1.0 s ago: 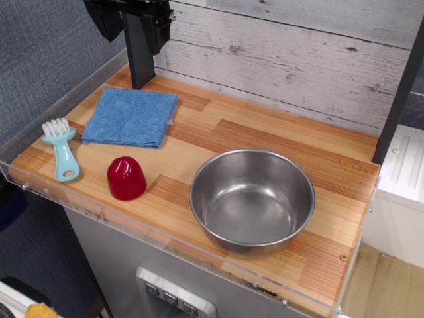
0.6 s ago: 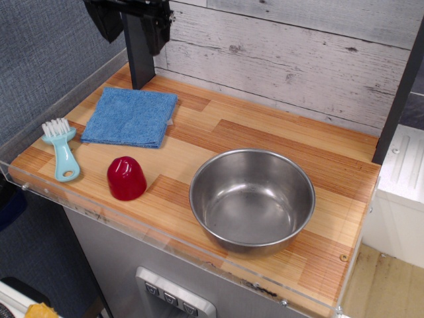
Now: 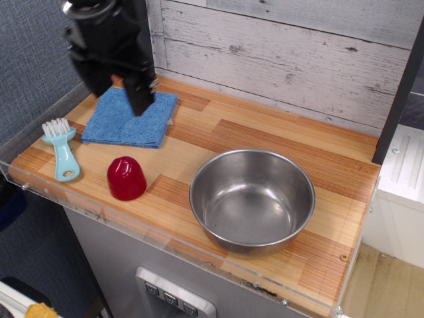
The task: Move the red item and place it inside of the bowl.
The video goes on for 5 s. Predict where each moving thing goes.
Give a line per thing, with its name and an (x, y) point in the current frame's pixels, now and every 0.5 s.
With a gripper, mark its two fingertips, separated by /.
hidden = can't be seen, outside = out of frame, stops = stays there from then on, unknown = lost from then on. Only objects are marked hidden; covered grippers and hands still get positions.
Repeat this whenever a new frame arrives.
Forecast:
red dome-shaped cup: (127, 178) (125, 178) (118, 176) (120, 175) (121, 176) (116, 126) (140, 110) (203, 124) (241, 174) (240, 199) (245, 214)
black robot gripper: (98, 95)/(139, 115) (88, 142)/(126, 164) (92, 172)/(129, 190) (100, 175)/(132, 190) (101, 178)/(134, 192) (95, 130)/(131, 142) (119, 112)/(156, 127) (182, 121)/(219, 144) (222, 172)/(254, 199) (222, 196)/(252, 223) (225, 209)/(256, 238)

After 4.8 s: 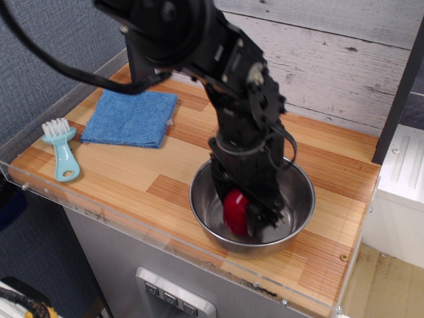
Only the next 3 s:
red dome-shaped cup: (243, 213) (249, 216) stops
black robot gripper: (225, 209)/(255, 236) (226, 209)/(258, 240) (227, 199)/(260, 233) (225, 175)/(261, 208) (211, 146)/(251, 178) (195, 117)/(238, 146) (185, 99)/(230, 127)

